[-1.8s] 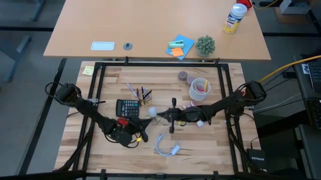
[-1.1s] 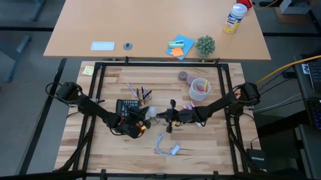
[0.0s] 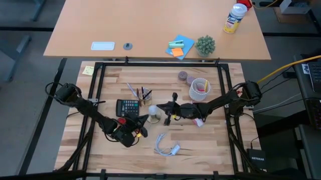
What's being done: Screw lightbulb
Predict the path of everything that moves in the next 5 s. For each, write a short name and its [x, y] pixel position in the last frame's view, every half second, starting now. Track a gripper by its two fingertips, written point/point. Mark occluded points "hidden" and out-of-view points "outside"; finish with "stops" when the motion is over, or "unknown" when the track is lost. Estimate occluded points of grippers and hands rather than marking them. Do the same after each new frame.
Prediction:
robot's left gripper: [149, 115]/[149, 115] [148, 105]/[148, 105] [150, 107]/[150, 107] [151, 115]/[151, 115] [149, 115]/[149, 115] [148, 105]/[148, 105] [150, 109]/[150, 109] [151, 114]/[151, 114] [147, 112]/[147, 112] [147, 104]/[147, 104] [148, 108]/[148, 108]
robot's right gripper: [157, 106]/[157, 106] [158, 117]/[158, 117] [157, 112]/[157, 112] [159, 105]/[159, 105] [158, 105]/[158, 105] [158, 115]/[158, 115] [158, 110]/[158, 110] [159, 106]/[159, 106] [159, 107]/[159, 107] [159, 112]/[159, 111] [158, 106]/[158, 106]

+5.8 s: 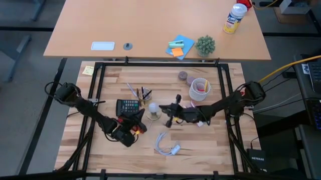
robot's left gripper: [144, 109]/[144, 109] [147, 103]/[147, 103] [148, 109]/[148, 109] [147, 111]/[147, 111] [145, 101]/[145, 101] [149, 105]/[149, 105] [150, 112]/[150, 112] [146, 106]/[146, 106] [150, 103]/[150, 103] [150, 107]/[150, 107] [152, 114]/[152, 114]
robot's right gripper: [159, 106]/[159, 106] [158, 112]/[159, 112] [158, 105]/[158, 105] [159, 100]/[159, 100] [158, 113]/[158, 113] [158, 107]/[158, 107] [159, 100]/[159, 100] [158, 113]/[158, 113] [157, 113]/[157, 112] [158, 106]/[158, 106] [159, 100]/[159, 100]

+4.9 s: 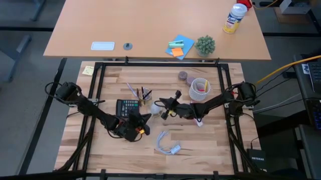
white lightbulb: [155, 109] [156, 122] [157, 129] stops
robot's left gripper: [151, 113]/[151, 113] [151, 113]/[151, 113] [151, 114]/[151, 114] [135, 102]/[135, 102] [135, 101]/[135, 101] [139, 106]/[139, 106] [136, 107]/[136, 107] [132, 110]/[132, 110] [130, 111]/[130, 111] [130, 107]/[130, 107] [128, 104]/[128, 104]
robot's right gripper: [160, 99]/[160, 99] [158, 102]/[158, 102] [156, 112]/[156, 112] [179, 99]/[179, 99] [193, 97]/[193, 97] [193, 107]/[193, 107] [193, 110]/[193, 109] [193, 110]/[193, 110] [193, 111]/[193, 111] [195, 110]/[195, 110] [198, 106]/[198, 106]

